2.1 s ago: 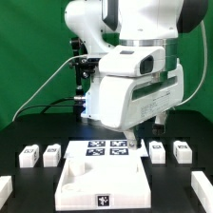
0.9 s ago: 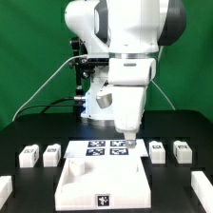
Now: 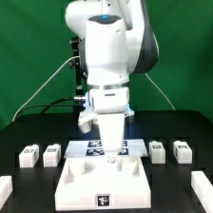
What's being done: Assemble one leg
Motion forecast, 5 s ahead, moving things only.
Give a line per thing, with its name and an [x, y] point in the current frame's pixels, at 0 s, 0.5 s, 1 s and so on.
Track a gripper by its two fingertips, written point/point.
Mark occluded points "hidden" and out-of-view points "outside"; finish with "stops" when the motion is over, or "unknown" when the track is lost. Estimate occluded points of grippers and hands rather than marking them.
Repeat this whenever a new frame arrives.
white square tabletop: [103, 182] [103, 182] [102, 182] [101, 182] [108, 184] [126, 189] [144, 194] [155, 197] stops
gripper: [115, 160]/[112, 149] [109, 172]/[109, 159] [109, 168]/[109, 163] [109, 166]/[109, 165] [109, 166]/[109, 165] [140, 174]/[140, 173] [157, 180]/[157, 179] [155, 180]/[154, 177] [156, 186]/[152, 172] [156, 188]/[152, 172] [157, 165]/[157, 152]

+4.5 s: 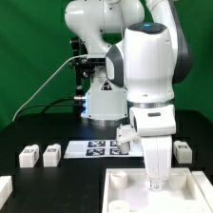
gripper: [156, 188]/[152, 172] [157, 165]/[157, 152] [179, 157]/[198, 147] [179, 155]/[207, 148] [172, 151]/[202, 147] [179, 143]/[209, 140] [176, 144]/[205, 141] [174, 147]/[202, 145] [175, 152]/[202, 150] [176, 152]/[199, 151] [181, 152]/[194, 151]

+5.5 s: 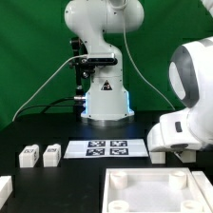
white table leg with tags: [184, 152] [184, 133] [184, 120] [179, 131] [175, 142] [176, 155] [183, 169] [192, 176] [194, 179] [196, 182] [197, 185]
gripper: [181, 151]/[193, 151] [174, 129]/[188, 126] [177, 112]/[192, 110] [161, 120]/[177, 117] [164, 127]/[182, 125] [163, 142]/[182, 140] [172, 160]/[191, 156] [180, 163]/[198, 160] [181, 170]/[199, 167] [183, 174]/[201, 171] [175, 176]/[210, 169]

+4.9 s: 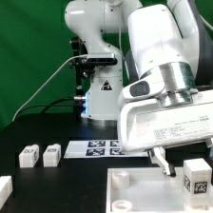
white table leg with tags: [197, 185] [197, 185] [197, 185] [197, 185] [197, 185] [197, 185] [197, 185] [198, 185] [198, 185] [200, 185] [203, 184]
gripper: [179, 175]/[206, 170] [173, 176]/[211, 169] [172, 171]/[211, 163] [176, 145]/outside [179, 165]/outside [176, 170]/outside [176, 180]/outside [187, 177]/[207, 174] [190, 175]/[209, 179] [203, 173]/outside [203, 170]/outside

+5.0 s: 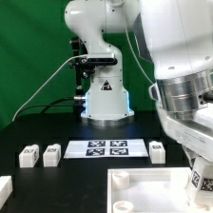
white table leg with tags: [203, 184] [203, 184] [202, 184] [201, 185] [199, 185] [198, 186] [196, 187] [196, 187] [196, 187] [199, 186] [199, 187]
gripper: [203, 170]/outside [192, 167]/outside [181, 177]/outside [189, 176]/outside [192, 174]/[211, 177] [193, 178]/[203, 184] [193, 175]/[210, 188] [180, 175]/outside [180, 181]/outside [192, 179]/outside [185, 180]/[200, 185]

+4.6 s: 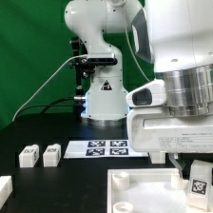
gripper: [191, 179]/outside [185, 180]/[198, 185] [187, 178]/[197, 187] [174, 181]/outside [177, 186]/outside [187, 184]/[209, 181] [187, 182]/[205, 184] [199, 180]/[202, 187] [188, 180]/[208, 191] [177, 184]/outside [184, 185]/outside

